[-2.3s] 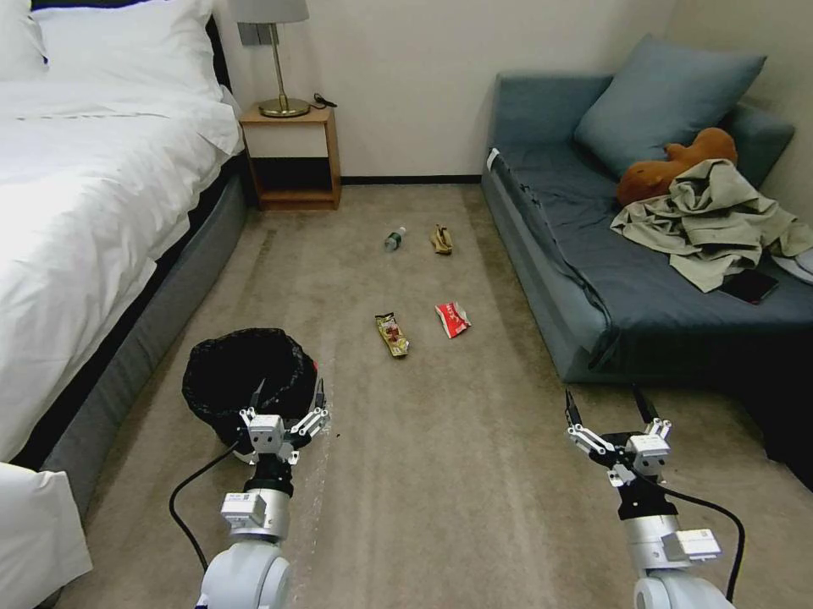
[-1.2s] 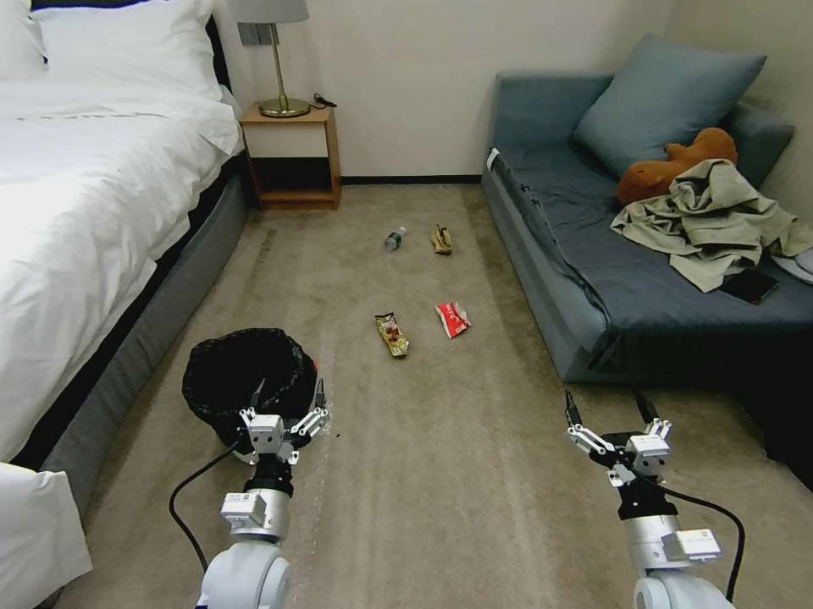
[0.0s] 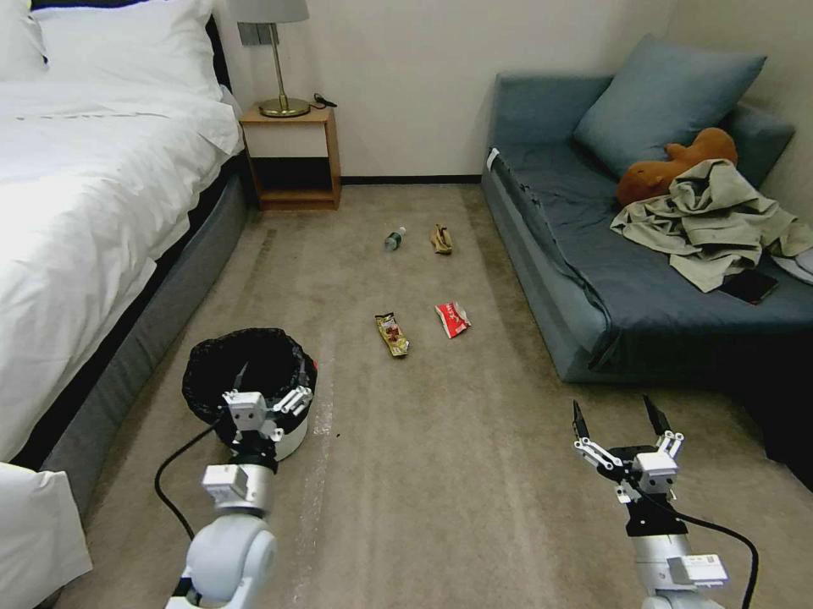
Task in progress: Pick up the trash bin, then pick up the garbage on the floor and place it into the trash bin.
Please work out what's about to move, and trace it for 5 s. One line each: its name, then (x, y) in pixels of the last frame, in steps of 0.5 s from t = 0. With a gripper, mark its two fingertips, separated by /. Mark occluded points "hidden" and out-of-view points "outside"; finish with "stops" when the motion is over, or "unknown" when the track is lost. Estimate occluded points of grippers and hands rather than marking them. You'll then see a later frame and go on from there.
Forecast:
white trash bin with black liner: (250, 393) (250, 393) (250, 393) (250, 393) (250, 393) (250, 393) (250, 393) (253, 392) (258, 390) (264, 390) (269, 390)
robot's left gripper: (248, 369)/(304, 366) (199, 349)/(255, 335) (170, 352)/(222, 334) (121, 356)/(177, 341) (150, 368)/(200, 350) (161, 369)/(209, 351) (169, 383)/(212, 368) (191, 381)/(209, 375) (202, 379)/(205, 378) (206, 379)/(209, 379) (217, 378)/(218, 378)
robot's right gripper: (645, 401)/(577, 407) (643, 402)/(575, 408) (639, 406)/(572, 412) (629, 405)/(565, 410) (626, 400)/(565, 404) (632, 402)/(572, 405) (642, 408)/(581, 409) (645, 407)/(584, 408) (645, 406)/(584, 406) (644, 402)/(583, 403) (645, 395)/(584, 396)

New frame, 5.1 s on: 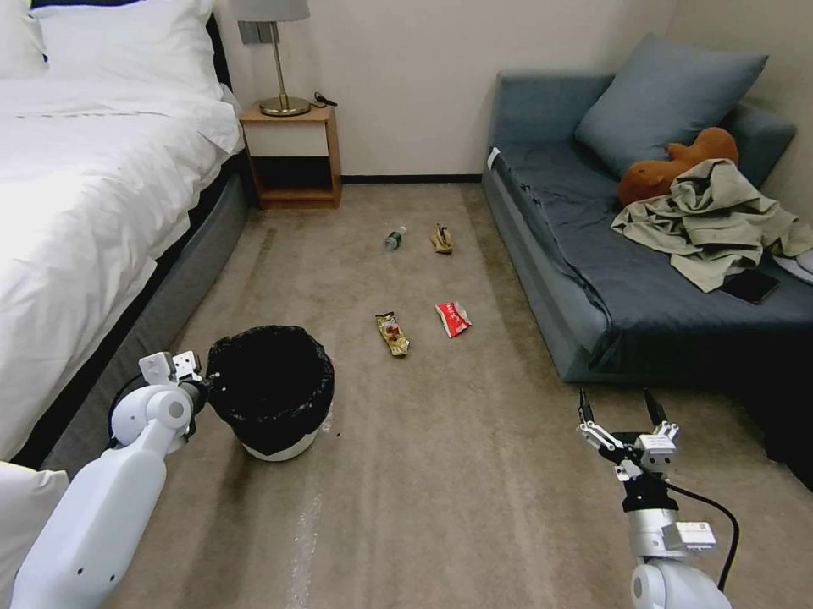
white trash bin with black liner: (271, 390) (285, 391) (315, 387) (320, 390) (315, 390) stops
red snack wrapper: (452, 318) (452, 318) (452, 318) (452, 318) (452, 318) (452, 318) (452, 320) (452, 322) (453, 325) (455, 331) (457, 339)
gold and brown snack wrapper: (391, 335) (391, 335) (391, 335) (391, 335) (391, 335) (391, 335) (391, 336) (391, 338) (391, 342) (392, 348) (393, 358)
robot's left gripper: (219, 380)/(221, 380) (231, 385)/(232, 385) (257, 384)/(259, 383) (264, 383)/(265, 382) (257, 383)/(259, 383) (254, 386)/(255, 385) stops
robot's right gripper: (645, 394)/(584, 394) (646, 388)/(584, 389) (661, 385)/(596, 386) (661, 390)/(594, 392) (639, 394)/(575, 402) (629, 397)/(567, 408) stops

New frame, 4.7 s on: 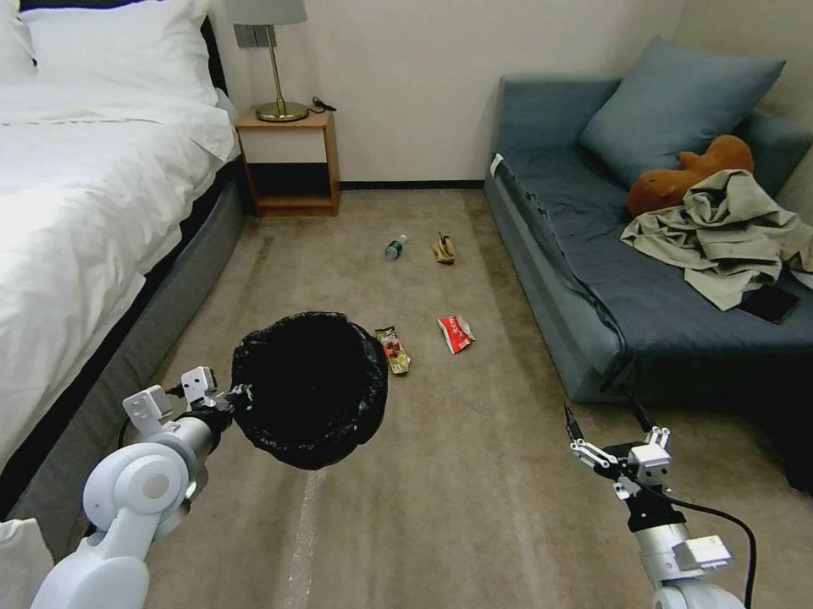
white trash bin with black liner: (310, 390) (309, 391) (307, 392) (305, 393) (304, 394) (302, 395) (300, 394) (300, 393) (298, 392) (293, 386) (288, 391)
red snack wrapper: (456, 334) (457, 343) (459, 353) (461, 369) (464, 388) (468, 409) (471, 430) (472, 450) (476, 463) stops
gold and brown snack wrapper: (393, 351) (393, 362) (393, 374) (393, 391) (393, 412) (392, 436) (391, 460) (388, 482) (390, 497) stops
robot's left gripper: (252, 384)/(253, 384) (250, 386)/(251, 385) (249, 388)/(250, 387) (245, 389)/(247, 389) (245, 392)/(246, 391) (241, 393)/(242, 393) (240, 391)/(241, 390) (240, 390)/(241, 389) (238, 389)/(240, 388) (235, 381)/(236, 380) (232, 385)/(233, 385)
robot's right gripper: (630, 400)/(568, 411) (630, 401)/(568, 411) (630, 402)/(568, 412) (629, 402)/(568, 413) (629, 402)/(568, 413) (627, 401)/(566, 413) (624, 400)/(564, 412) (623, 401)/(563, 413) (618, 397)/(559, 409) (589, 359)/(537, 375) (557, 356)/(514, 370)

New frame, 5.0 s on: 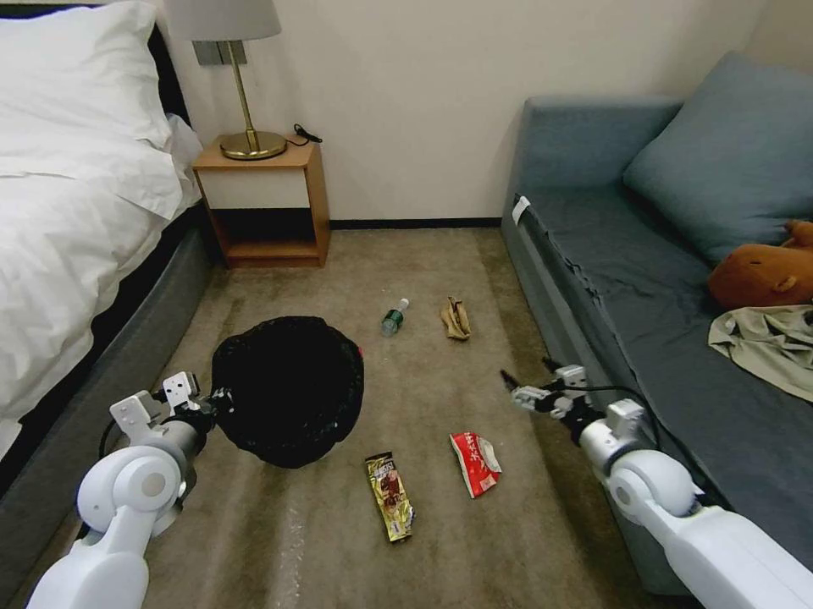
white trash bin with black liner: (288, 391) (287, 396) (286, 396) (282, 395) (280, 396) (277, 399) (276, 400) (276, 402) (277, 401) (284, 397) (293, 395)
red snack wrapper: (476, 463) (476, 463) (476, 463) (476, 463) (476, 463) (476, 463) (476, 463) (477, 463) (487, 457) (494, 426) (476, 354)
robot's left gripper: (232, 385)/(233, 385) (230, 393)/(231, 392) (231, 394)/(232, 393) (225, 394)/(227, 393) (223, 395)/(225, 395) (223, 399)/(224, 398) (221, 400)/(222, 399) (222, 402)/(223, 401) (222, 401)/(224, 400) (227, 394)/(228, 393) (238, 391)/(240, 391)
robot's right gripper: (557, 356)/(514, 370) (518, 400)/(481, 412) (501, 421)/(465, 424) (514, 437)/(481, 444) (519, 433)/(487, 442) (510, 444)/(478, 454) (506, 451)/(474, 463) (502, 450)/(476, 461) (499, 454)/(489, 458) (505, 428)/(504, 428) (483, 349)/(483, 349)

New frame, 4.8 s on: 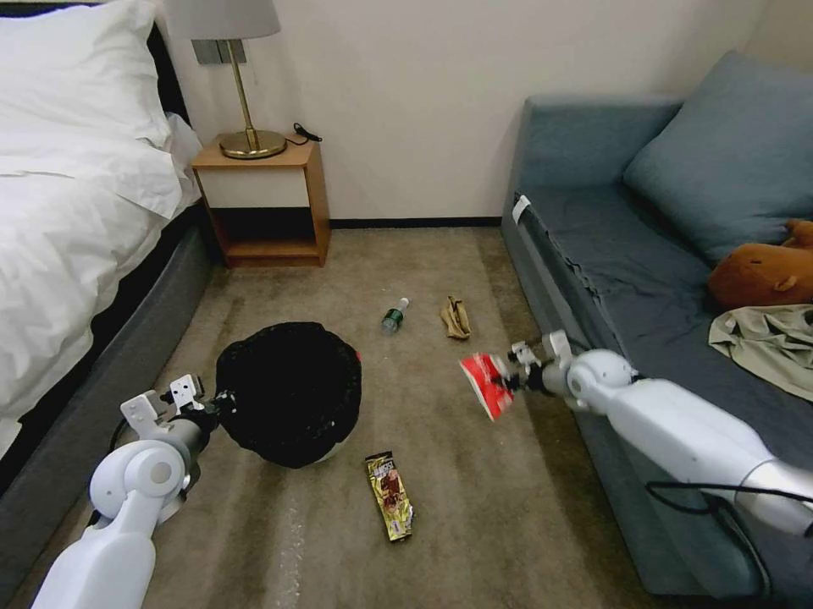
white trash bin with black liner: (290, 393) (298, 398) (305, 402) (315, 407) (320, 409) (321, 407) (321, 405) (315, 400) (310, 395) (293, 387) (293, 372)
red snack wrapper: (489, 383) (454, 314) (409, 278) (346, 309) (310, 342) (313, 365) (314, 373) (314, 394) (314, 414) (297, 406) (297, 391)
robot's left gripper: (234, 391)/(236, 391) (243, 396)/(244, 395) (254, 395)/(255, 395) (263, 398)/(264, 398) (267, 400)/(268, 399) (270, 400)/(271, 400) (270, 398)/(271, 398) (267, 397)/(268, 396) (262, 395)/(263, 394) (239, 385)/(240, 385) (240, 369)/(241, 369)
robot's right gripper: (495, 379)/(495, 379) (463, 310)/(463, 310) (413, 266)/(413, 266) (331, 292)/(331, 292) (315, 346)/(315, 346) (324, 356)/(324, 356) (324, 363)/(318, 369) (331, 352)/(307, 381) (340, 308)/(305, 345) (397, 236)/(355, 262) (453, 302)/(414, 321)

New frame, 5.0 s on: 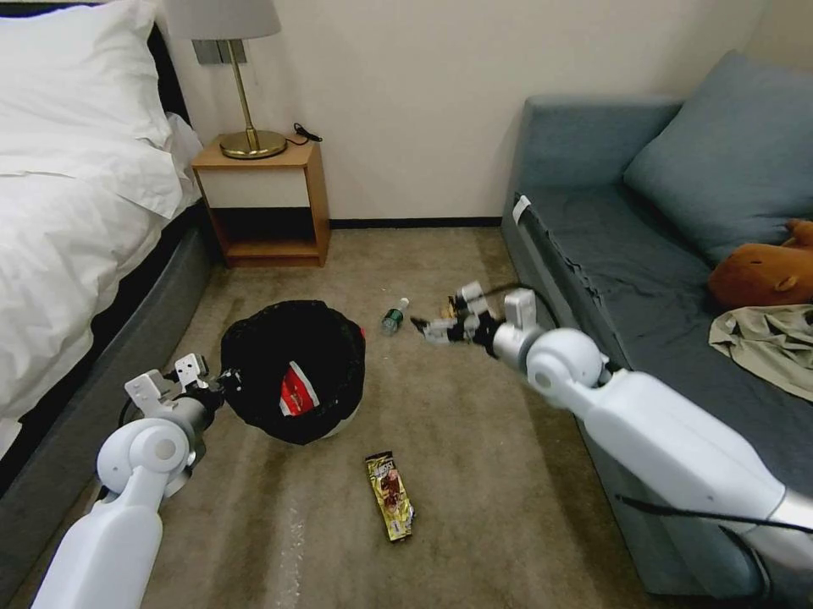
white trash bin with black liner: (293, 372) (282, 374) (281, 379) (280, 383) (278, 386) (277, 388) (276, 390) (276, 393) stops
red snack wrapper: (297, 391) (285, 395) (283, 398) (281, 402) (279, 405) (278, 407) (278, 410) stops
robot's left gripper: (240, 369)/(241, 369) (228, 372)/(229, 371) (231, 377)/(232, 377) (227, 378)/(228, 378) (225, 381)/(226, 381) (222, 383)/(223, 382) (223, 387)/(224, 386) (224, 390)/(225, 389) stops
robot's right gripper: (453, 302)/(414, 321) (457, 368)/(423, 388) (448, 410)/(417, 436) (444, 446)/(413, 472) (432, 476)/(401, 496) (436, 490)/(407, 509) (430, 499)/(401, 518) (414, 505)/(385, 525) (408, 508)/(384, 525) (400, 522)/(394, 526) (402, 520)/(402, 520)

